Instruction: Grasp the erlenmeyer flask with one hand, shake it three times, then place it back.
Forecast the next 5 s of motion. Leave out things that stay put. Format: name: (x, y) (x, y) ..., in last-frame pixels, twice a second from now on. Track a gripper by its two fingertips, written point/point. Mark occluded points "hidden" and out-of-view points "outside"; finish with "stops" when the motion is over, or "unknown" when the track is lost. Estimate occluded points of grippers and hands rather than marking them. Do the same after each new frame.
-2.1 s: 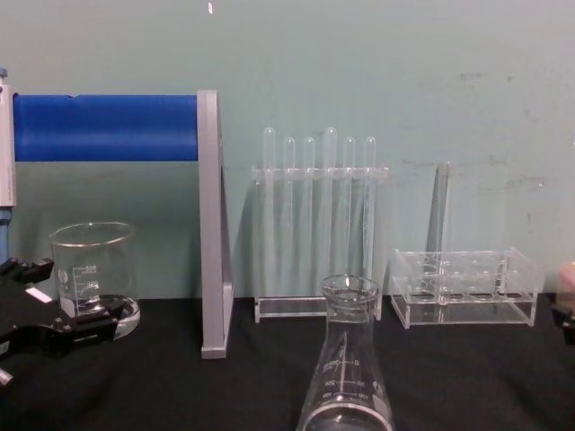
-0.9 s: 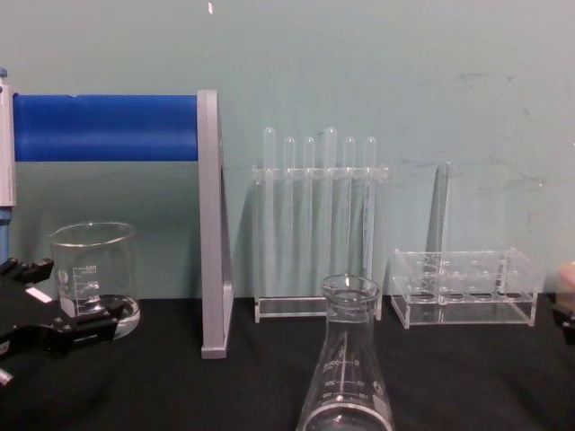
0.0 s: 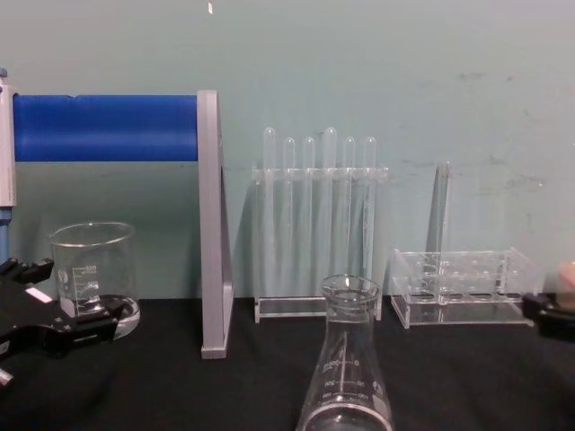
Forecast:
glass erlenmeyer flask: (346, 378) (346, 378) (346, 378) (346, 378) (346, 378) (346, 378) (346, 378) (348, 374) (358, 355) (367, 335) (374, 303)
robot's right gripper: (530, 300)/outside (453, 330)/(508, 294) (390, 341)/(438, 298) (346, 337)/(394, 295) (320, 328)/(370, 288) (308, 327)/(360, 288) (307, 329)/(360, 291) (313, 323)/(353, 294) (322, 316)/(346, 299) (338, 281)/(363, 265) (358, 184)/(386, 172)

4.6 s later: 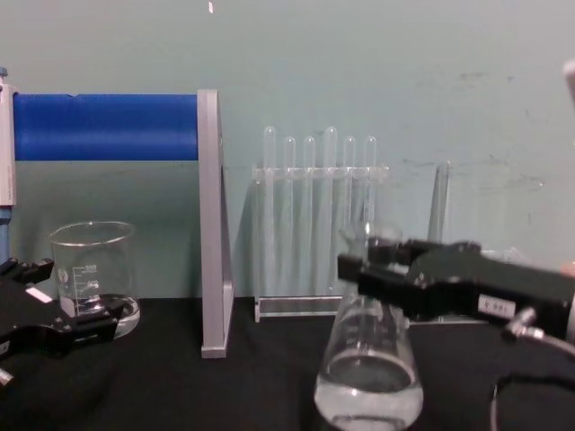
glass erlenmeyer flask: (369, 331) (375, 296) (381, 262) (351, 259) (260, 304) (229, 327) (318, 287) (410, 255) (496, 228) (419, 239) (303, 276)
robot's right gripper: (343, 260)/(369, 245) (361, 170)/(389, 158) (367, 155)/(396, 145) (340, 179)/(370, 168) (225, 218)/(259, 202) (173, 241)/(210, 221) (283, 212)/(314, 198) (409, 175)/(439, 165) (477, 163)/(508, 155) (404, 167)/(434, 158) (272, 196)/(304, 182)

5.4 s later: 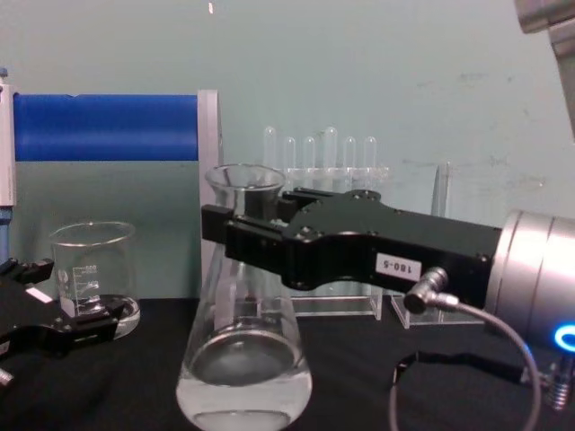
glass erlenmeyer flask: (244, 302) (272, 290) (361, 252) (461, 224) (509, 216) (454, 229) (344, 258) (275, 294) (252, 310) (314, 278) (415, 237)
robot's right gripper: (211, 213)/(247, 196) (229, 209)/(264, 194) (336, 175)/(367, 165) (450, 155)/(480, 148) (511, 148)/(543, 142) (443, 158)/(473, 151) (321, 181)/(351, 170) (235, 212)/(269, 196) (194, 232)/(230, 213) (278, 200)/(309, 187) (396, 166)/(425, 157)

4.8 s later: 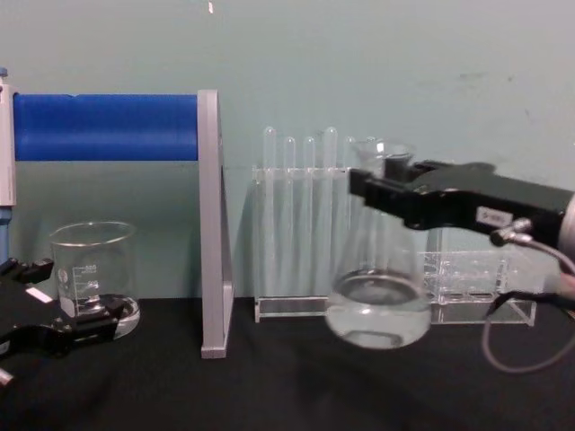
glass erlenmeyer flask: (379, 246) (469, 224) (489, 221) (444, 233) (390, 256) (370, 282) (354, 329) (345, 356) (338, 381) (336, 395) (336, 401)
robot's right gripper: (352, 176)/(382, 166) (451, 159)/(481, 151) (477, 156)/(508, 149) (426, 166)/(455, 157) (368, 183)/(398, 173) (348, 210)/(376, 198) (326, 258)/(354, 242) (317, 286)/(344, 268) (313, 313)/(340, 293) (311, 330)/(338, 311) (310, 340)/(337, 320)

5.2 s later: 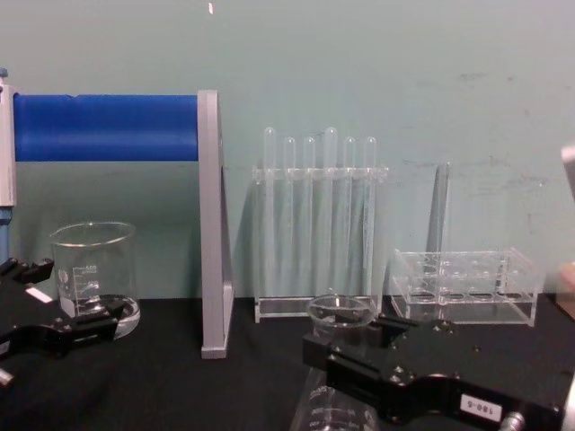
robot's right gripper: (310, 340)/(336, 320) (303, 343)/(341, 315) (294, 352)/(353, 308) (310, 362)/(365, 315) (375, 386)/(420, 332) (474, 304)/(529, 271) (475, 295)/(538, 259) (460, 309)/(523, 272) stops

